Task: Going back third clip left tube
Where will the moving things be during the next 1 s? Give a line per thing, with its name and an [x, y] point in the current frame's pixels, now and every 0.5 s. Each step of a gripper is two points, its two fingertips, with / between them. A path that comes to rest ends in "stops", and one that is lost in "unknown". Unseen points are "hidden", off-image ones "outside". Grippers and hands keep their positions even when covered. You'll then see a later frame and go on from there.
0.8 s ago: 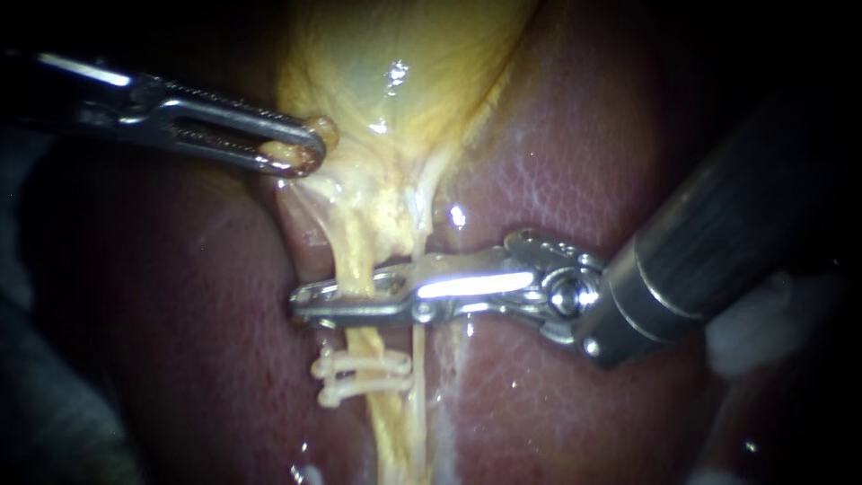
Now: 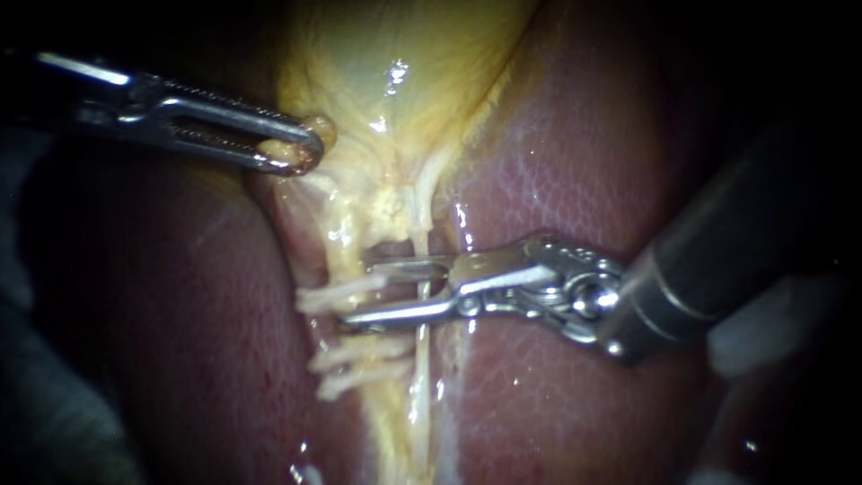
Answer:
right gripper: [364, 263]/[342, 321] [452, 243]/[448, 325] [504, 235]/[504, 324]

